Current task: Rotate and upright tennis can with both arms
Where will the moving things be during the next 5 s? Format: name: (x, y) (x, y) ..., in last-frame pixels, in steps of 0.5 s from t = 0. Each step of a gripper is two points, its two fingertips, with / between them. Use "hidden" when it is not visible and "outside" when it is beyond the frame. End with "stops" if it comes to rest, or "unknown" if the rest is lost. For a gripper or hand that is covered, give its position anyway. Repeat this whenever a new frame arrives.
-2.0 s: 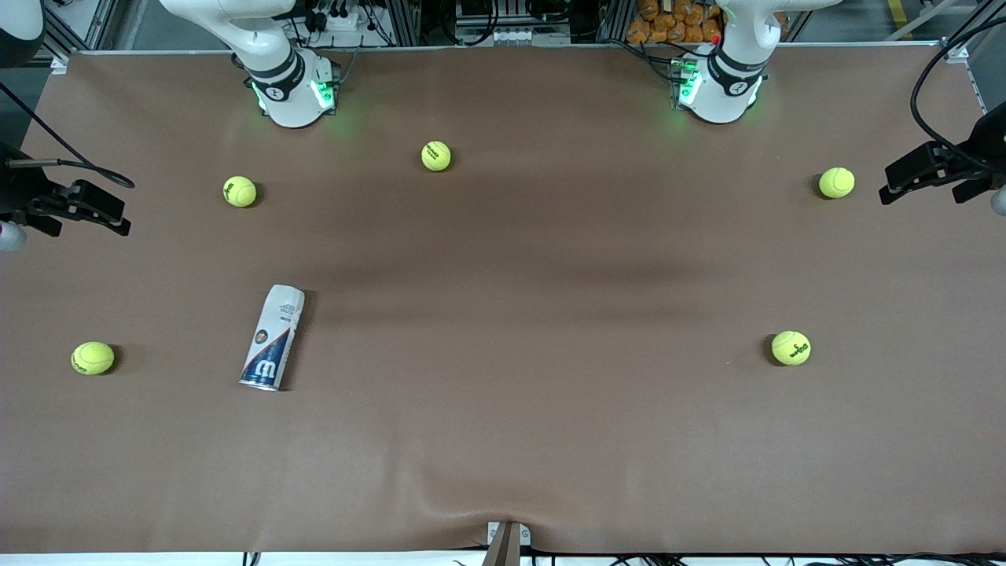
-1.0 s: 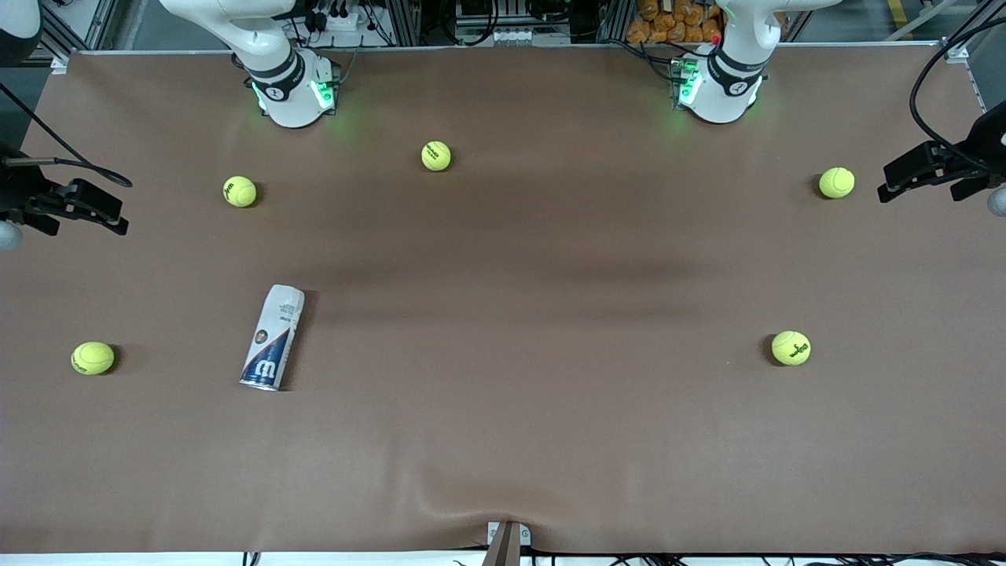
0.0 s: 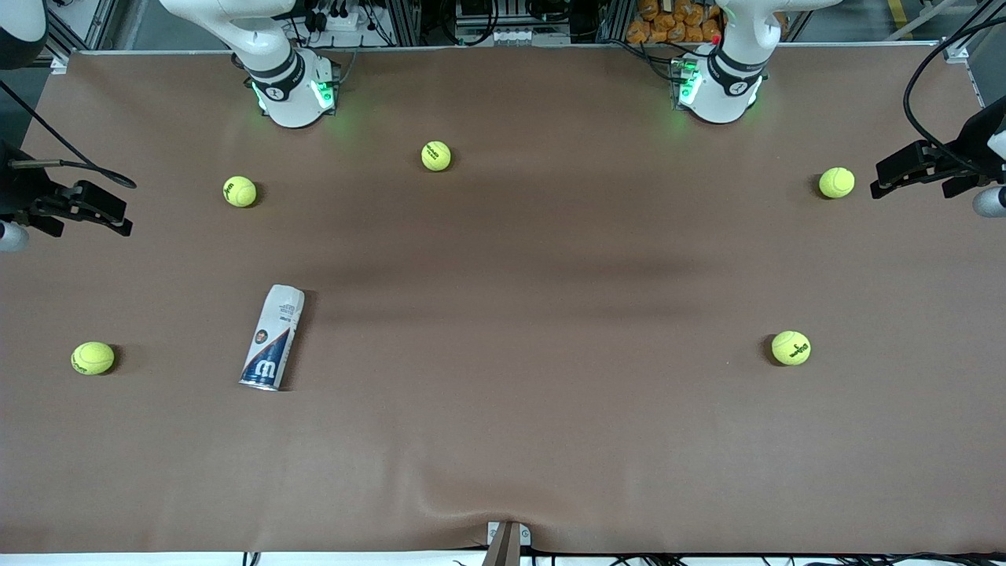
robot's right gripper: (63, 231)/(126, 230) (67, 231)/(130, 230) (146, 262)/(199, 265) (184, 310)/(232, 314) (208, 323)/(253, 329) (226, 323)/(268, 331) (237, 324)/(279, 332) (255, 326)/(296, 330) (257, 323)/(298, 326) (259, 324)/(297, 327) (269, 328)/(305, 330)

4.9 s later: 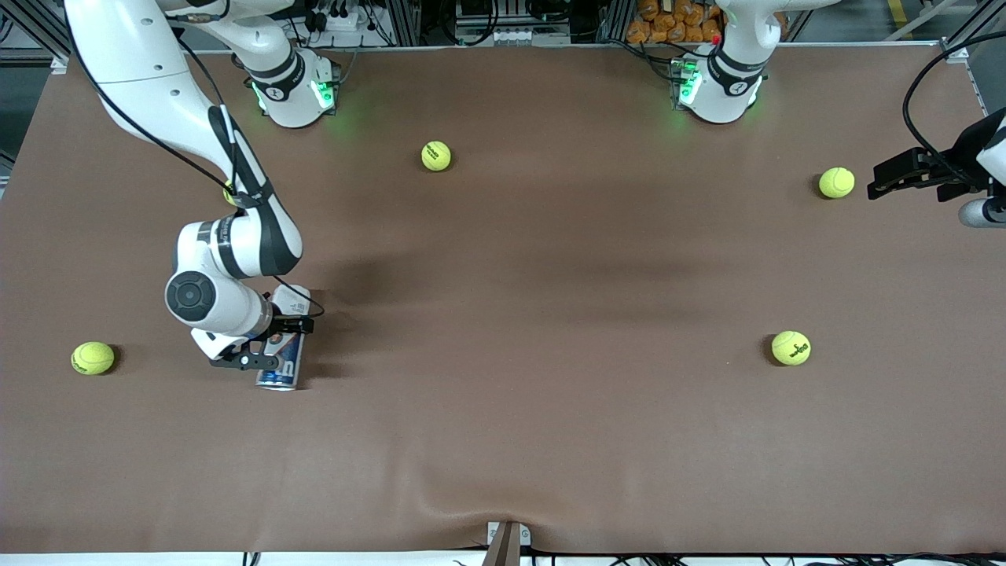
white and blue tennis can: (286, 338) (289, 338) (285, 344) (349, 335) (413, 326) (474, 294) (516, 272) (527, 278) stops
robot's left gripper: (872, 194)/(936, 195) (872, 194)/(936, 195) (877, 195)/(940, 195) (876, 195)/(939, 195) (875, 195)/(938, 195) (874, 195)/(936, 195) (868, 195)/(929, 196) (850, 196)/(903, 199) (819, 207)/(859, 210) (788, 223)/(816, 223) (740, 243)/(760, 239)
robot's right gripper: (266, 327)/(303, 330) (272, 328)/(305, 330) (265, 335)/(300, 335) (317, 341)/(351, 333) (381, 323)/(411, 307) (471, 290)/(485, 267) (508, 282)/(511, 256) (515, 288)/(521, 253) (507, 276)/(518, 238) (355, 276)/(394, 236) (200, 260)/(265, 240)

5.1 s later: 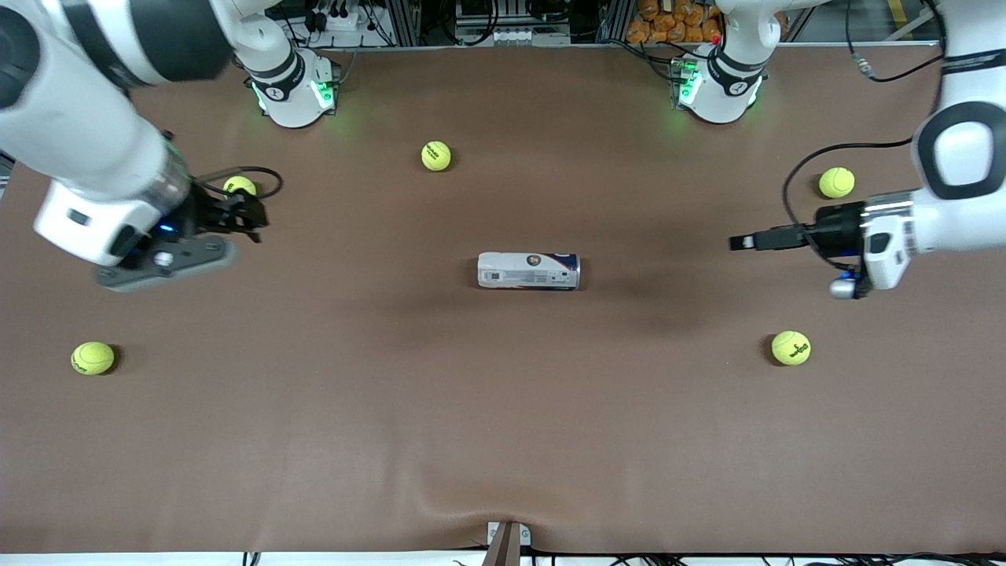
white and blue tennis can: (528, 270) (528, 270) (528, 270) (528, 270) (528, 270) (528, 268) (524, 263) (517, 255) (516, 244) (513, 234) (520, 226)
robot's left gripper: (730, 245)/(750, 240) (675, 262)/(688, 256) (630, 269)/(641, 269) (610, 267)/(622, 269) (571, 267)/(584, 267) (559, 265)/(571, 264) (559, 268)/(561, 268) (548, 267)/(549, 267) (537, 248)/(539, 247) (514, 234)/(516, 233) (508, 222)/(511, 221)
robot's right gripper: (187, 255)/(254, 237) (67, 225)/(141, 222) (25, 193)/(90, 195) (12, 194)/(79, 198) (28, 198)/(94, 200) (35, 197)/(100, 199) stops

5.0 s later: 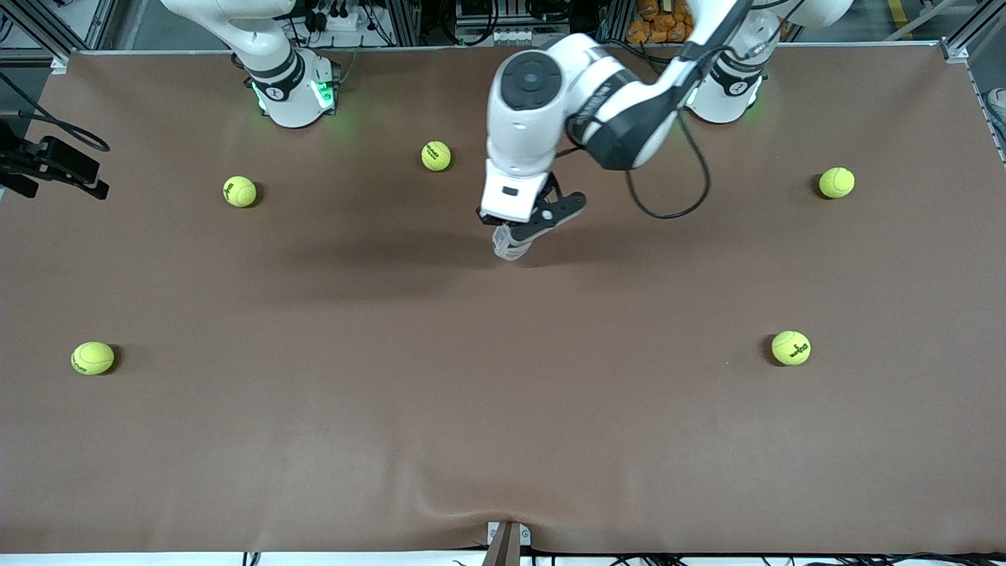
robot's left gripper: (509, 222)/(511, 221) (505, 224)/(507, 223) (491, 228)/(493, 226) (488, 234)/(490, 233) (487, 235)/(490, 233) (479, 240)/(498, 228) (472, 241)/(498, 224) (473, 235)/(508, 214) (515, 244)/(558, 220) (602, 270)/(652, 249) (700, 294)/(756, 283)

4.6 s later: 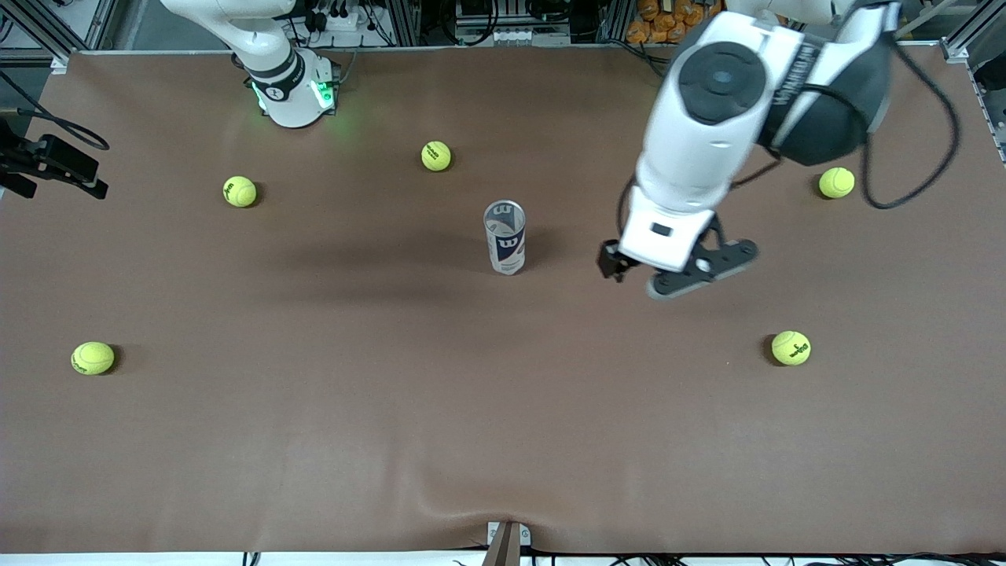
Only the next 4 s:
robot's left gripper: (620, 277)/(671, 257) (720, 294)/(778, 285) (817, 281)/(881, 281) (829, 236)/(888, 235) (803, 204)/(862, 200) (835, 212)/(894, 207) (844, 212)/(904, 207) (887, 209)/(952, 206) (886, 202)/(953, 200)

